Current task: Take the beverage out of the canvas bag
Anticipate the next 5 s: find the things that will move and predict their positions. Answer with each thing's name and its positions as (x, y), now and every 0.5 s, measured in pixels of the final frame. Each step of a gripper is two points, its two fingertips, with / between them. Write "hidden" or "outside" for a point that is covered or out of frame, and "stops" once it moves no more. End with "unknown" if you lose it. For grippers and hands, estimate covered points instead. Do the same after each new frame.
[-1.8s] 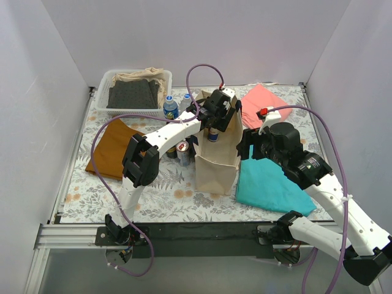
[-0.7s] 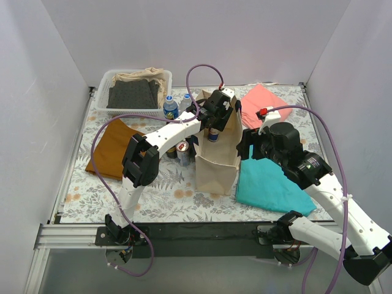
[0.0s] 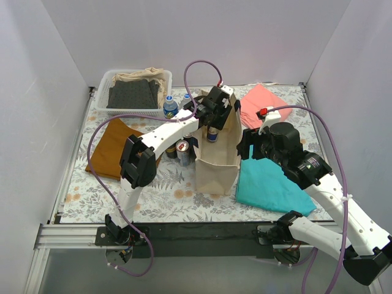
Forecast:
blue and silver can: (213, 131) (214, 126) (216, 121) (218, 111) (215, 105) (202, 100) (180, 102) (168, 113) (167, 137) (165, 150) (166, 153)
robot's left gripper: (210, 119)/(220, 124) (211, 115)/(221, 120) (212, 107)/(222, 112) (211, 98)/(222, 102) (204, 91)/(215, 95) (188, 88)/(201, 92) (167, 88)/(180, 89) (154, 98)/(167, 99) (155, 121)/(168, 122) (154, 139)/(166, 140) (157, 141)/(169, 141)

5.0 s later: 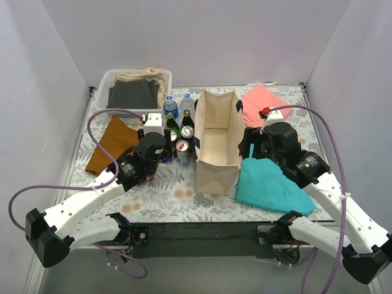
blue and silver can: (167, 153) (169, 155) (172, 157) stops
robot's left gripper: (157, 141)/(169, 141) (160, 144)/(171, 145) (162, 147)/(173, 148) (163, 148)/(174, 148) (164, 149)/(175, 149) (164, 150)/(175, 150) (164, 151)/(175, 151) (164, 151)/(176, 150) (165, 152)/(177, 151) (162, 152)/(178, 152) (159, 145)/(176, 143)

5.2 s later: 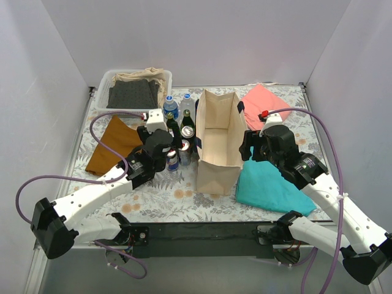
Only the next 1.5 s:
robot's left gripper: (158, 134)/(177, 132) (142, 85)/(164, 82) (122, 80)/(140, 76) (121, 100)/(138, 95)
robot's right gripper: (240, 148)/(258, 146) (246, 142)/(267, 140) (262, 129)/(287, 127) (295, 127)/(318, 133)

